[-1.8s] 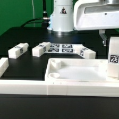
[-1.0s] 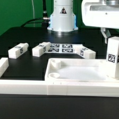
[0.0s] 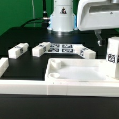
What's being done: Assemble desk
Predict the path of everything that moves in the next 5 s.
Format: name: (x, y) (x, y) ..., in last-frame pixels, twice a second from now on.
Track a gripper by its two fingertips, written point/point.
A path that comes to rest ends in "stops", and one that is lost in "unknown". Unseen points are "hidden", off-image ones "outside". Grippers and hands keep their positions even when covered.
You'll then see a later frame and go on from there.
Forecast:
gripper: (105, 45)/outside (106, 47)/outside (107, 50)/outside (111, 48)/(118, 45) (110, 47)/outside (109, 47)/outside (109, 47)/outside (107, 46)/outside (102, 47)/outside (104, 48)/outside (106, 49)/outside

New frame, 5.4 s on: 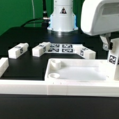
white tagged desk leg: (115, 60) (115, 60) (115, 60) (113, 60) (113, 60) (112, 60) (112, 60) (112, 60) (112, 60) (113, 60) (113, 60)
gripper: (109, 49)/outside (113, 48)/outside (111, 48)/outside (109, 47)/outside (106, 47)/outside (103, 48)/outside (104, 51)/outside (105, 52)/outside (106, 52)/outside (110, 51)/(117, 48) (109, 50)/outside

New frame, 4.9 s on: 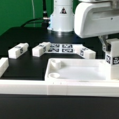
gripper: (109, 50)/outside (108, 50)/outside (108, 49)/outside (103, 49)/outside (105, 51)/outside (107, 53)/outside (112, 52)/outside (112, 52)/outside (110, 51)/outside (109, 50)/outside (107, 50)/outside

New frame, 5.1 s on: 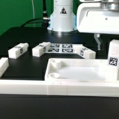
white tagged desk leg: (114, 61) (114, 61) (114, 61) (114, 61) (114, 61) (114, 61) (114, 61) (110, 61) (107, 61) stops
white desk top with sockets: (82, 72) (82, 72) (82, 72) (82, 72) (82, 72) (82, 72) (81, 72) (79, 71) (78, 70) stops
gripper: (105, 50)/outside (106, 51)/outside (109, 52)/outside (110, 53)/outside (113, 52)/outside (112, 51)/outside (110, 51)/outside (105, 51)/(116, 51) (98, 50)/outside (100, 37)/outside (100, 36)/outside

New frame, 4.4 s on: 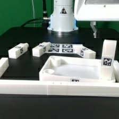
gripper: (100, 38)/outside (100, 36)/outside (100, 37)/outside (95, 38)/(118, 37) (93, 39)/(116, 38) (99, 43)/(117, 41) (96, 43)/(113, 41) (89, 44)/(105, 42) (89, 48)/(102, 45) (90, 51)/(102, 46) (86, 52)/(98, 47)

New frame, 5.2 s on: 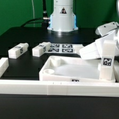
white tagged desk leg: (85, 52) (85, 52) (85, 52) hidden (82, 52) (82, 45) (82, 38) (81, 37) (79, 32) (76, 32) (72, 32)
gripper: (86, 53)/(98, 48) (84, 52)/(96, 48) (81, 53)/(93, 49) (79, 54)/(92, 50) (83, 53)/(89, 51) (82, 47)/(88, 45) (80, 38)/(86, 36) (79, 35)/(86, 33) (77, 30)/(83, 29) (75, 27)/(82, 26) (69, 28)/(78, 27)

